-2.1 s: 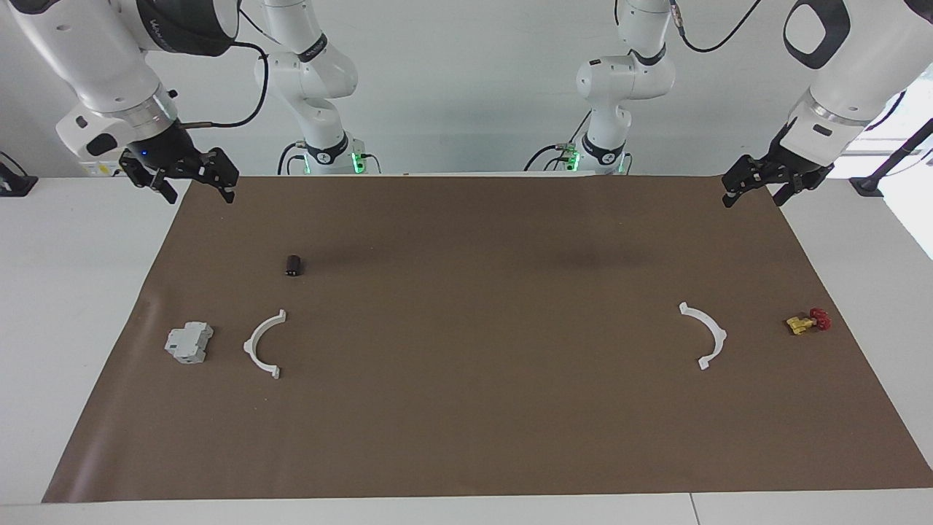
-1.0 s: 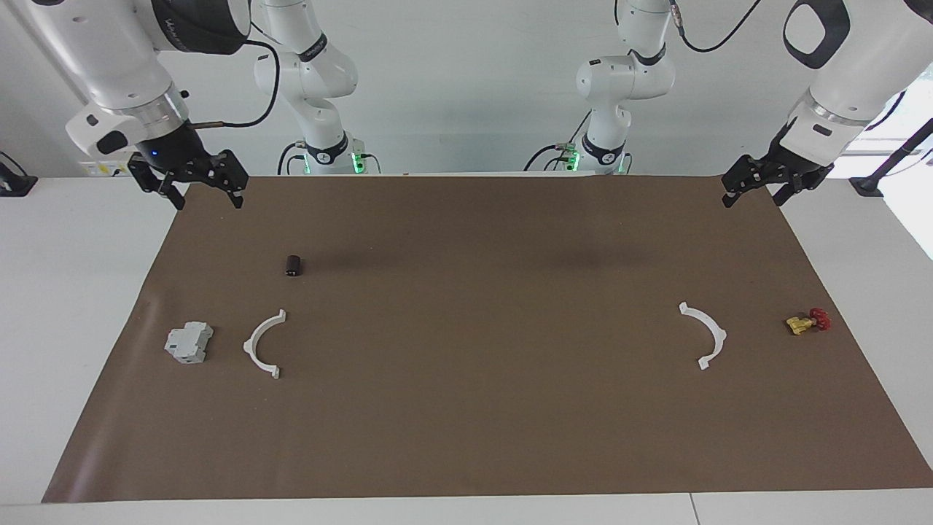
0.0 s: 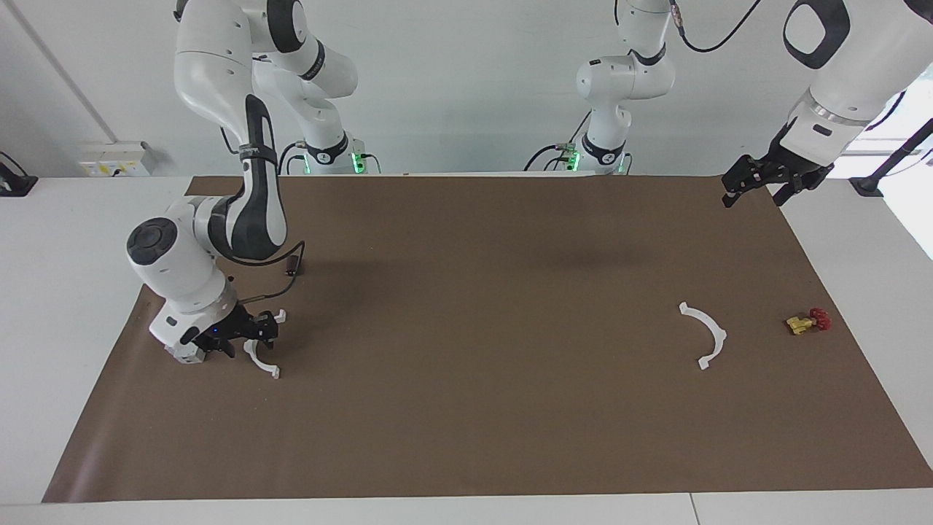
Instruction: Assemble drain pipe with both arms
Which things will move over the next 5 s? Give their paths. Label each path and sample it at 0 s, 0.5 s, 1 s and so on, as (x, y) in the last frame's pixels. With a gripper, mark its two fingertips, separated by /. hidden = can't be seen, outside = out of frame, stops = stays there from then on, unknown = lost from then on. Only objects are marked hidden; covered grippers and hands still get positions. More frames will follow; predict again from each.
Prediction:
white half-ring pipe clamp: (264, 344) (264, 344) (264, 342) (331, 335) (432, 335) (446, 339) (453, 331) stops
robot's left gripper: (730, 203)/(777, 201) (730, 203)/(777, 201) (730, 203)/(777, 201) (730, 203)/(777, 201) (730, 203)/(777, 201) (728, 202)/(775, 200) (716, 245)/(761, 243) (717, 313)/(757, 307) (702, 331)/(740, 329) (709, 335)/(727, 334) (707, 339)/(716, 339)
robot's right gripper: (231, 353)/(269, 345) (236, 353)/(262, 346) (243, 348)/(256, 345) (307, 345)/(317, 343) (425, 338)/(434, 338) (431, 336)/(440, 337) (433, 331)/(442, 331) (426, 334)/(453, 333) (323, 306)/(371, 311) (208, 193)/(260, 198) (205, 186)/(257, 190)

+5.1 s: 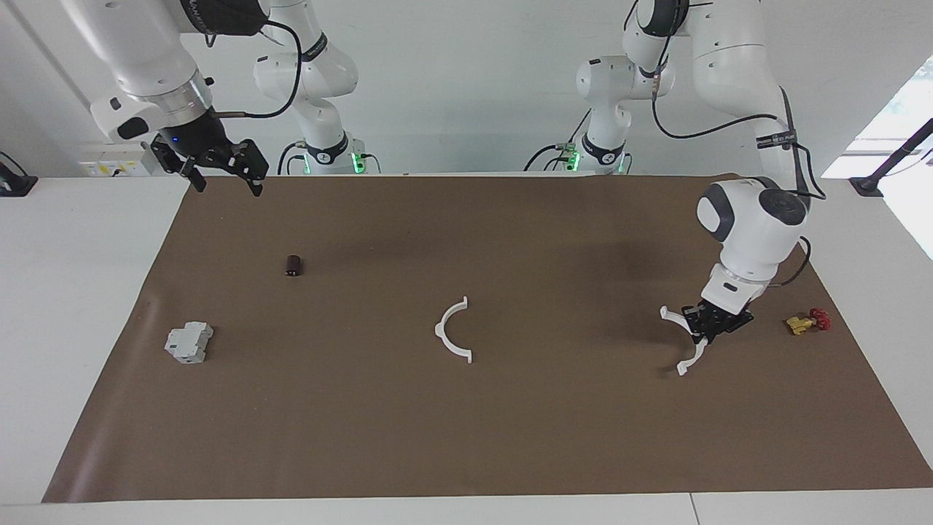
white half-ring pipe clamp: (687, 340) (611, 335) (549, 329) (514, 327) (497, 327) (494, 328) stops
robot's left gripper: (700, 340)/(709, 340) (620, 334)/(630, 333) (537, 327)/(546, 327) (515, 325)/(524, 324) (505, 328)/(514, 328) (503, 331)/(512, 331) stops
robot's right gripper: (203, 187)/(256, 192) (191, 192)/(243, 196) (183, 194)/(236, 197) stops

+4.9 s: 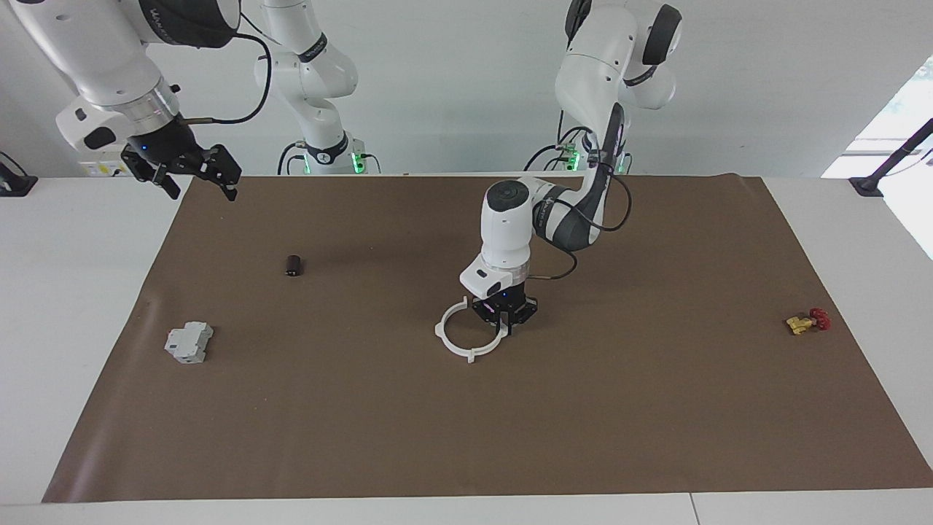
robot's left gripper: (498, 332)/(507, 332) (495, 329)/(504, 330) (487, 324)/(495, 324) (497, 331)/(505, 331) (497, 333)/(506, 333) (491, 336)/(500, 336) (487, 336)/(495, 336) (478, 336)/(500, 336) (473, 331)/(513, 331) (554, 308)/(596, 305) (644, 290)/(687, 283)

